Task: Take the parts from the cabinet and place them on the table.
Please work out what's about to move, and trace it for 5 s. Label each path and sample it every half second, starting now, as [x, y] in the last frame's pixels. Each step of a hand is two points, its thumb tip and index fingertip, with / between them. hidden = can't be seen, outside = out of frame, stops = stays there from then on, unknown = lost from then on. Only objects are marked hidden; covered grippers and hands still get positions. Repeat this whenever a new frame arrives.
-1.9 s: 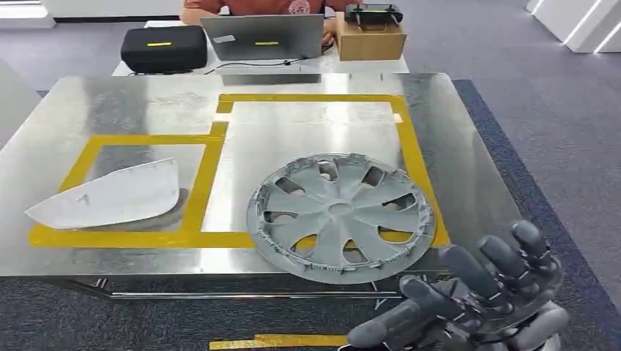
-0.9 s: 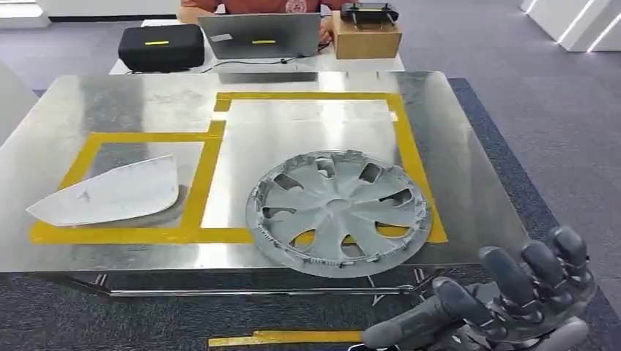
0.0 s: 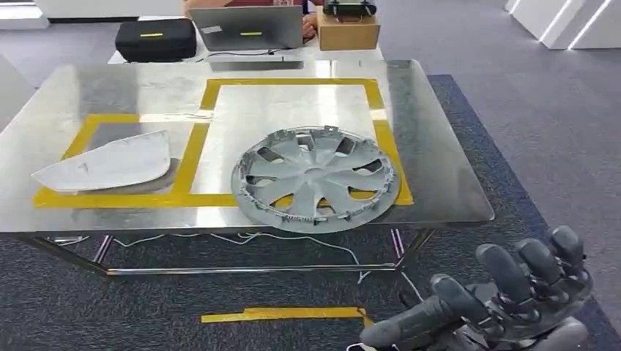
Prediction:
robot hand: [363, 336]/[437, 280] [360, 335]/[430, 280] [386, 316]/[449, 268] [412, 297]/[469, 256] [439, 278]/[488, 243] outside outside outside outside outside outside

